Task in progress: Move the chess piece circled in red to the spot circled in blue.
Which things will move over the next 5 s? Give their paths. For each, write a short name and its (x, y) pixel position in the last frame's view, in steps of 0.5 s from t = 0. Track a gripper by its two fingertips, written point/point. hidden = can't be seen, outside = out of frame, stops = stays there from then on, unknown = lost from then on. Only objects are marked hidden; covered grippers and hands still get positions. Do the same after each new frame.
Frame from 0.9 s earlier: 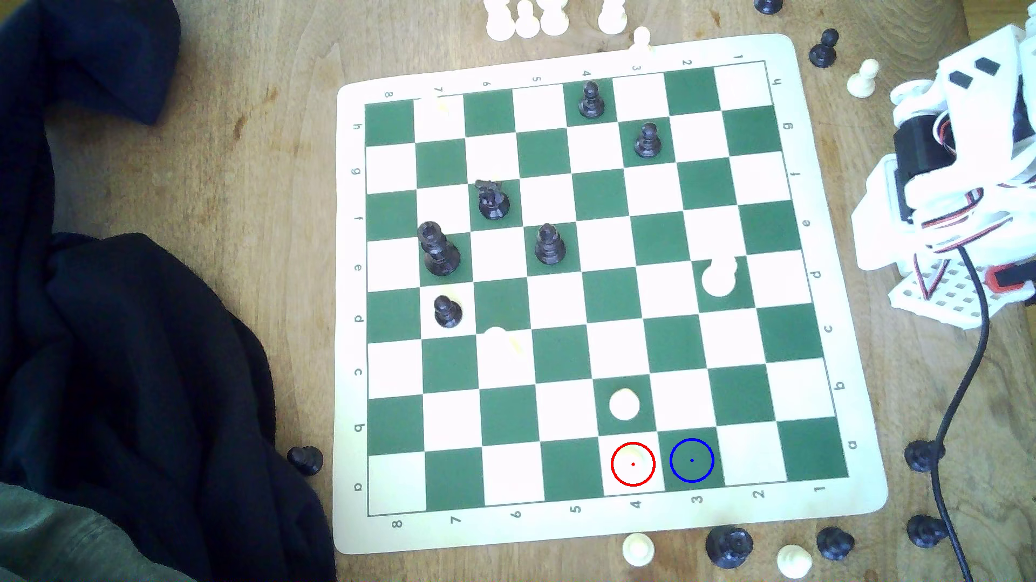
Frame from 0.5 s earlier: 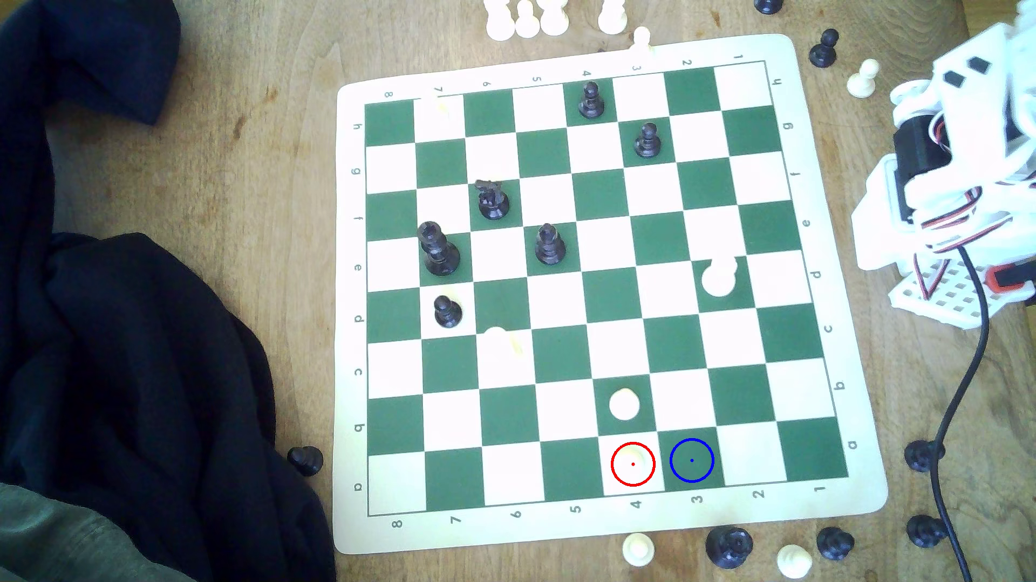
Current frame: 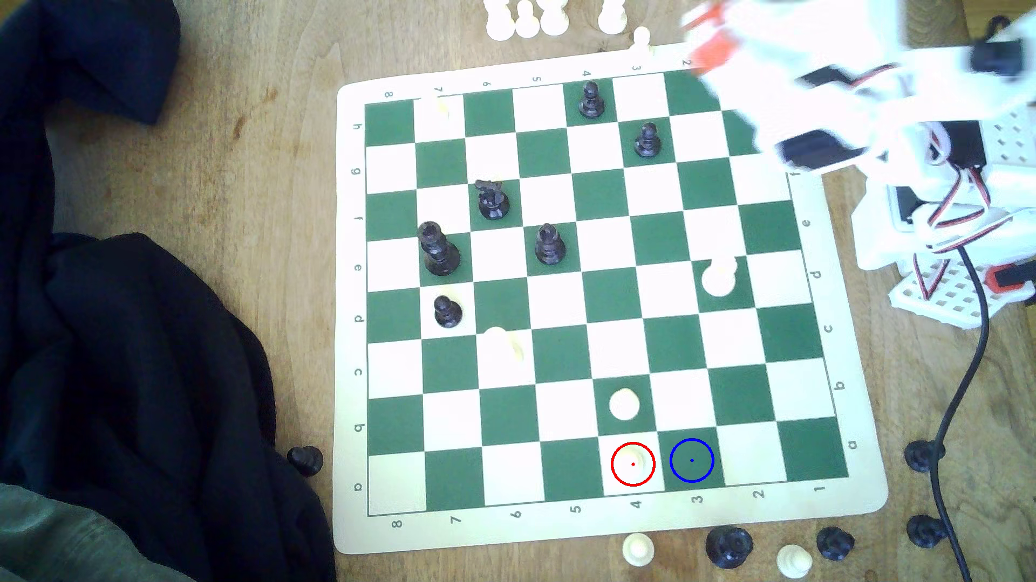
white chess pawn: (633, 461) (633, 461) (633, 461) (633, 461) (633, 461) (633, 461) (633, 461) (629, 463) (628, 472) (688, 461) (690, 462)
gripper: (680, 35)/(679, 35) (645, 255)/(646, 255) (674, 355)/(688, 350) (650, 445)/(677, 434) (644, 466)/(663, 456) (623, 479)/(642, 468) (607, 478)/(622, 469) (617, 480)/(626, 475) (605, 487)/(613, 482) (679, 479)/(686, 473) (682, 481)/(689, 475)

